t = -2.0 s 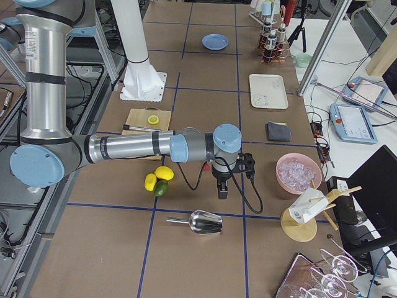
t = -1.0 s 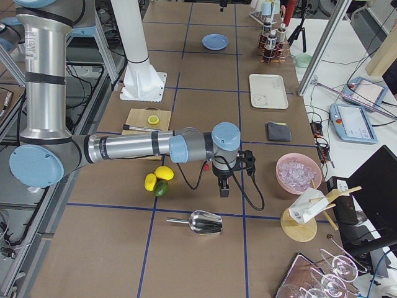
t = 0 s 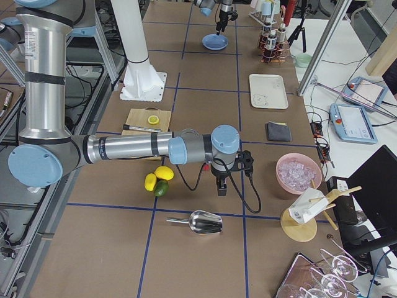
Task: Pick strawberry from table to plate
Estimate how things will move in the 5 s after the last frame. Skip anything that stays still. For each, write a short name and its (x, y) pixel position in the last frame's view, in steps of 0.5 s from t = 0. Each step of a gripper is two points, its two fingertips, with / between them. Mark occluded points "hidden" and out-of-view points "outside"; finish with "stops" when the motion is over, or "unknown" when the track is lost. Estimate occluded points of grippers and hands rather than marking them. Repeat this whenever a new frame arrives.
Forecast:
blue plate: (215, 42) (215, 42) (215, 42) (217, 44) (219, 46) (217, 58) (212, 75) (208, 88) stops
robot's left gripper: (221, 34)/(216, 37) (221, 35)/(217, 38) (221, 37)/(217, 39) (219, 40)/(218, 41) (220, 39)/(220, 39) (215, 58)/(215, 58) (208, 77)/(208, 77) (207, 80)/(207, 80) (207, 77)/(207, 80) (207, 75)/(207, 78) (207, 74)/(207, 77)
robot's right gripper: (219, 171)/(220, 192) (218, 171)/(220, 192) (218, 172)/(220, 193) (217, 174)/(219, 195) (217, 173)/(218, 194) (217, 166)/(219, 186) (215, 163)/(219, 183) (214, 162)/(218, 181) (211, 150)/(213, 169) (208, 155)/(209, 171) (204, 159)/(204, 175)

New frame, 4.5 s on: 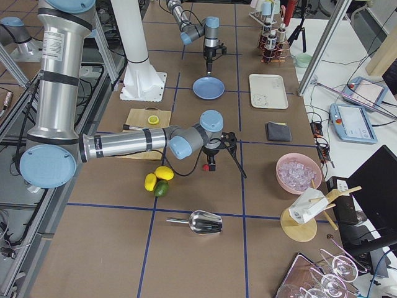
red strawberry: (206, 168) hidden hidden hidden hidden hidden hidden hidden (207, 88) stops
robot's left gripper: (207, 75)/(207, 78) (207, 74)/(207, 77) (207, 74)/(207, 77) (207, 74)/(207, 77) (208, 73)/(208, 76) (214, 62)/(214, 64) (219, 53)/(220, 55) (223, 46)/(223, 49) stops
robot's right gripper: (208, 155)/(209, 171) (204, 160)/(204, 175) (205, 161)/(205, 175) (206, 163)/(206, 174) (207, 162)/(207, 167) (214, 120)/(213, 125) (210, 83)/(208, 88) (210, 82)/(208, 85) (209, 87)/(207, 90) (209, 88)/(207, 92) (210, 85)/(207, 93)

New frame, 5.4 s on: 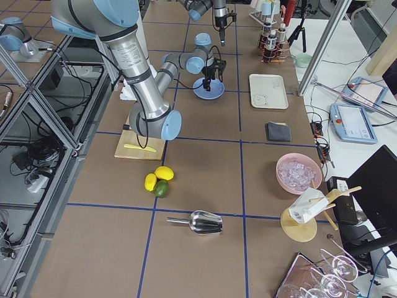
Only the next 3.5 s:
robot's left gripper: (222, 44)/(222, 48) (225, 26)/(222, 31) (226, 6)/(222, 12) outside/(215, 3) outside/(211, 2) outside/(212, 4) outside/(213, 3) outside/(215, 2)
robot's right gripper: (213, 81)/(209, 92) (220, 99)/(217, 112) (227, 132)/(228, 147) (218, 164)/(222, 183) (208, 170)/(211, 191) (207, 171)/(211, 192) (208, 176)/(212, 197) (208, 178)/(211, 199)

